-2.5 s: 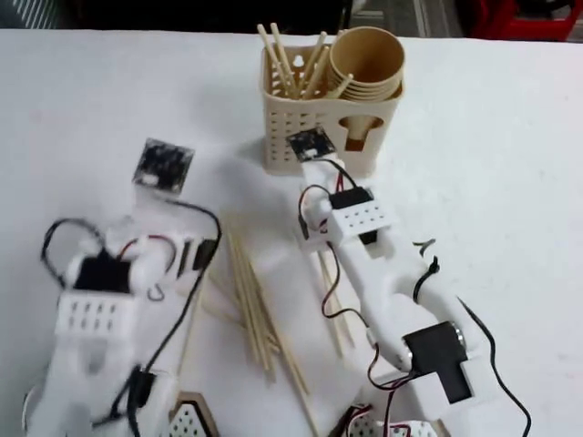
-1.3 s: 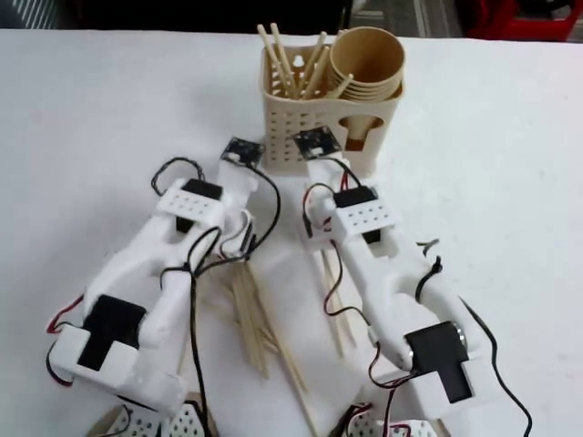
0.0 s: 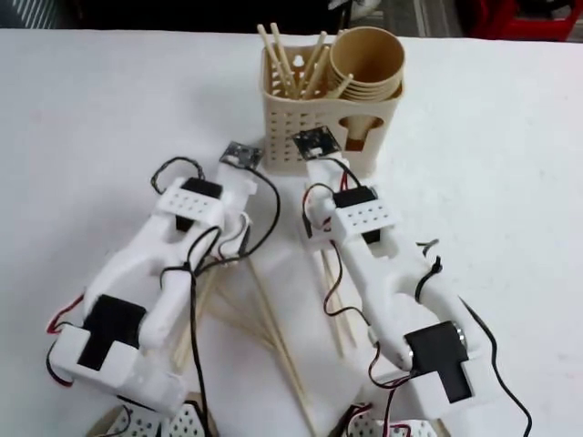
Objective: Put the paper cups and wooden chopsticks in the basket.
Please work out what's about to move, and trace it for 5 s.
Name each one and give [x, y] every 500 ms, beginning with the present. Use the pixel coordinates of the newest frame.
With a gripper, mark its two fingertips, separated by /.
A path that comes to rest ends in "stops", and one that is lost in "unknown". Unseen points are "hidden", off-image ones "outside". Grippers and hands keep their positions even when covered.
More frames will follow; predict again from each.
wooden chopstick: [323, 277] [323, 277] [322, 265] [312, 219] [293, 130] [290, 54] hidden hidden hidden hidden [304, 80]
wooden chopstick: [331, 272] [331, 272] [329, 262] [320, 220] [300, 131] hidden hidden hidden hidden hidden [317, 104]
wooden chopstick: [206, 289] [204, 281] [193, 268] [181, 254] [182, 251] [181, 253] [181, 253] [178, 254] [173, 255] [173, 231] [176, 192]
wooden chopstick: [210, 297] [217, 298] [225, 299] stops
wooden chopstick: [189, 308] [180, 308] [171, 308] stops
left gripper: [222, 253]/[231, 257] [218, 238]/[226, 240] [202, 217]/[211, 219] [185, 209]/[194, 211] [185, 211]/[194, 213] [185, 213]/[194, 215] [185, 213]/[194, 215] [181, 213]/[190, 215] [175, 213]/[185, 215] [173, 189]/[183, 191] [172, 149]/[184, 150]
right gripper: [312, 239]/[322, 236] [312, 239]/[322, 236] [310, 227]/[320, 224] [302, 185]/[313, 182] [287, 100]/[301, 97] [290, 23]/[303, 21] [296, 18]/[309, 15] [294, 60]/[311, 56] [292, 115]/[314, 109] [295, 166]/[318, 160] [300, 215]/[322, 209]

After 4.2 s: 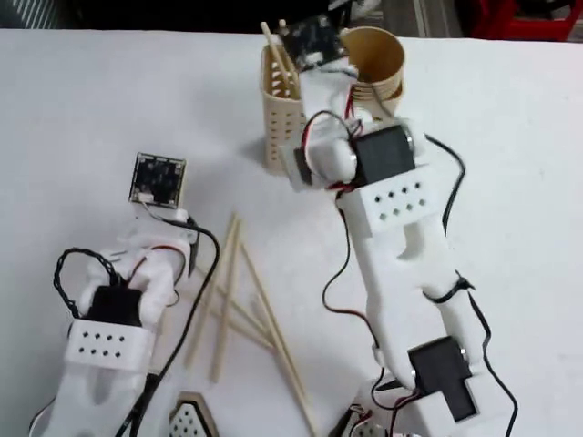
wooden chopstick: [171, 255] [174, 216] [177, 177] [217, 123] [266, 59] hidden hidden [308, 93] stops
left gripper: [173, 213]/[182, 215] [173, 173]/[184, 174] [172, 133]/[185, 134] [222, 79]/[237, 82] [274, 15]/[288, 17] [303, 19]/[316, 21] [306, 28]/[331, 34] [286, 23]/[313, 30] [211, 68]/[240, 72] [133, 133]/[164, 138] [148, 237]/[180, 248]
right gripper: [291, 137]/[315, 130] [297, 186]/[319, 179] [302, 235]/[323, 229] [302, 242]/[323, 236] stops

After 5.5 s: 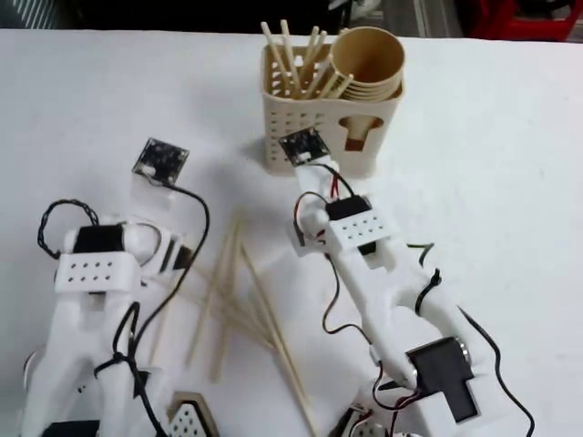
wooden chopstick: [212, 290] [212, 290] [213, 289] [214, 288] [211, 286] [204, 283] [203, 281] [209, 282] stops
wooden chopstick: [227, 300] [227, 300] [227, 299] [228, 296] [225, 289] [218, 287] stops
wooden chopstick: [168, 308] [168, 306] [169, 295] [173, 280] [175, 266] [174, 257] [176, 255] [184, 255] [184, 239] [201, 194] [236, 138]
wooden chopstick: [219, 289] [219, 289] [221, 289] [224, 289] [209, 298] [182, 314] hidden hidden [118, 332] stops
wooden chopstick: [206, 307] [206, 307] [207, 307] [210, 308] [190, 316] [157, 329] [148, 333] stops
left gripper: [157, 251]/[189, 259] [178, 252]/[210, 258] [180, 257]/[203, 263] [182, 248]/[205, 252] [184, 228]/[202, 231] [184, 213]/[200, 215] [185, 205]/[200, 207] [192, 211]/[204, 213] [191, 194]/[201, 197] [205, 145]/[215, 148] [234, 87]/[244, 89]

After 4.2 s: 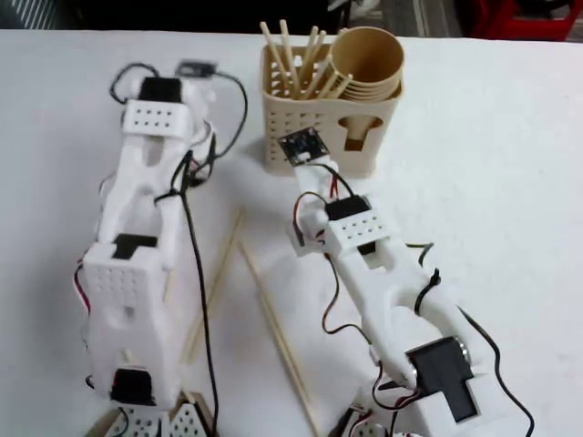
wooden chopstick: [180, 228] [215, 171] [250, 115] [285, 59] [291, 79] [292, 87] stops
left gripper: [189, 180]/[198, 183] [217, 122]/[227, 124] [245, 63]/[255, 65] [273, 5]/[284, 6] [222, 10]/[249, 15] [159, 16]/[193, 22] [106, 107]/[142, 111] [79, 190]/[114, 190] [92, 240]/[123, 237] [103, 255]/[131, 251] [105, 259]/[134, 256]
right gripper: [302, 242]/[323, 236] [302, 242]/[323, 236] [302, 242]/[323, 236] [302, 242]/[323, 236] [302, 242]/[323, 236] [302, 242]/[323, 236] [294, 251]/[315, 243] [274, 272]/[293, 263] [251, 306]/[270, 293] [254, 312]/[272, 301] [258, 297]/[270, 290]

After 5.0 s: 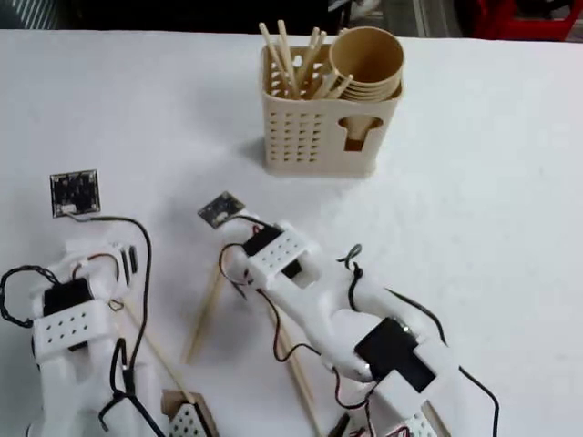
wooden chopstick: [278, 321] [269, 283] [260, 245] [257, 189] [276, 62] hidden hidden hidden [299, 82] stops
right gripper: [258, 297]/[270, 290] [251, 260]/[262, 254] [243, 223]/[255, 217] [242, 167]/[253, 162] [263, 38]/[277, 35] [297, 27]/[311, 25] [273, 100]/[289, 95] [250, 173]/[268, 166] [226, 246]/[247, 237] [218, 247]/[239, 240] [213, 245]/[233, 239]

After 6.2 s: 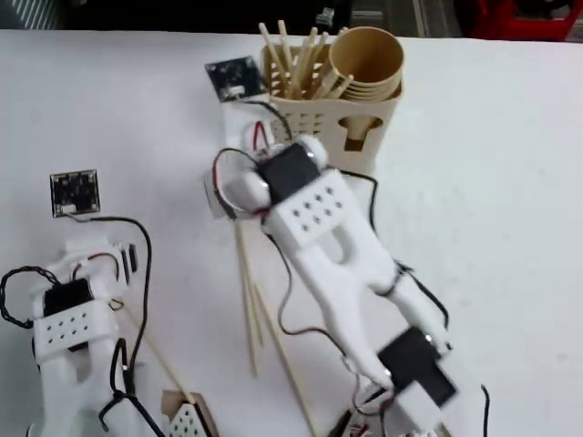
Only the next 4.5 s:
wooden chopstick: [246, 260] [258, 123] hidden hidden hidden [297, 86] stops
right gripper: [229, 201]/[240, 198] [249, 76]/[263, 74] [286, 19]/[300, 17] [292, 22]/[312, 17] [282, 63]/[307, 55] [246, 214]/[267, 204] [235, 298]/[255, 287] [243, 311]/[257, 303] [244, 298]/[254, 293] [240, 283]/[251, 278]

